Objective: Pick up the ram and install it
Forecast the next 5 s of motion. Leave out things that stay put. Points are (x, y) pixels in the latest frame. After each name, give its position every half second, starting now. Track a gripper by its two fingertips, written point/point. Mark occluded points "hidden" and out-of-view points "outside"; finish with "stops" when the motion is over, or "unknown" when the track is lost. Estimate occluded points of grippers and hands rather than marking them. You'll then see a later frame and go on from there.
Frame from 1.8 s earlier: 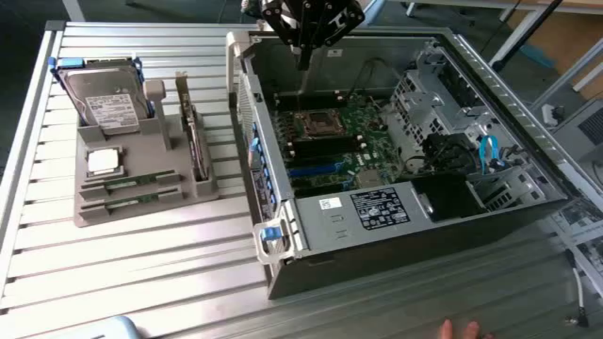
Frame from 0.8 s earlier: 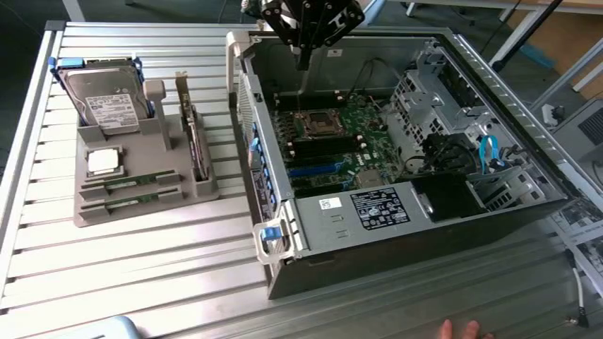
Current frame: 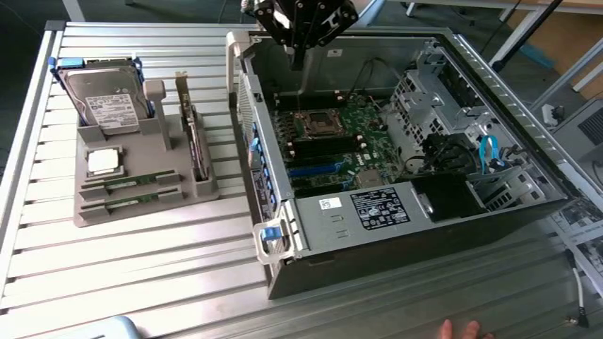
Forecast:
black robot gripper: (294, 70)/(300, 70) (289, 70)/(295, 70) (284, 70)/(290, 70) (278, 71)/(284, 71) (271, 71)/(276, 71) (264, 71)/(269, 71) (257, 72)/(263, 72) (250, 72)/(255, 72) (242, 72)/(248, 72) (235, 72)/(242, 72) (229, 72)/(235, 72)

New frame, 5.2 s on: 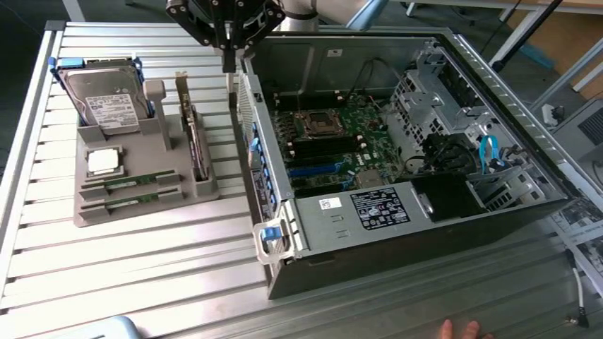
black robot gripper: (226, 73)/(233, 73) (221, 73)/(228, 73) (217, 73)/(223, 73) (212, 73)/(219, 73) (207, 73)/(214, 73) (204, 73)/(211, 73) (202, 73)/(209, 73) (200, 73)/(206, 73) (198, 73)/(204, 73) (194, 74)/(201, 74) (184, 74)/(191, 74)

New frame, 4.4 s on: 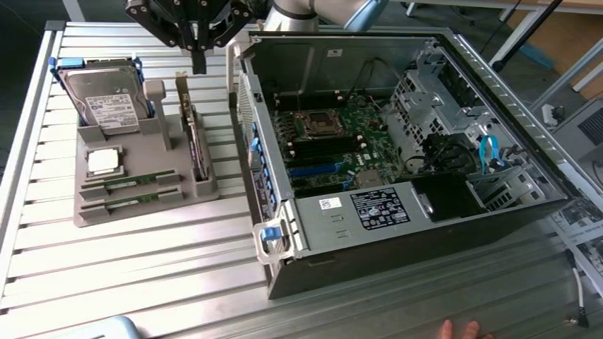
black robot gripper: (196, 73)/(203, 73) (186, 74)/(193, 74) (177, 75)/(184, 75) (167, 75)/(174, 75) (155, 75)/(163, 75) (145, 76)/(152, 76) (135, 76)/(142, 76) (125, 76)/(133, 76) (116, 77)/(123, 77) (108, 77)/(116, 77) (104, 78)/(111, 77)

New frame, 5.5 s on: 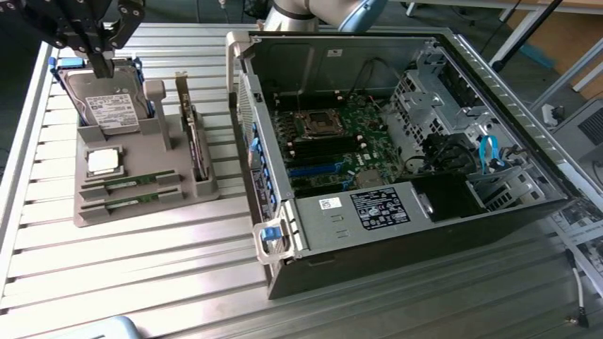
black robot gripper: (101, 78)/(108, 77) (100, 81)/(108, 80) (100, 84)/(108, 83) (100, 87)/(107, 86) (99, 91)/(107, 90) (99, 95)/(107, 94) (99, 98)/(107, 97) (98, 102)/(107, 101) stops

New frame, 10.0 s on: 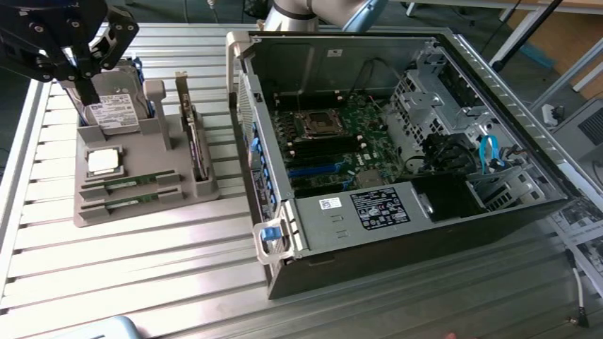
black robot gripper: (88, 105)/(96, 103) (87, 105)/(95, 103) (86, 105)/(94, 103) (84, 105)/(92, 104) (81, 106)/(90, 104) (78, 106)/(87, 104) stops

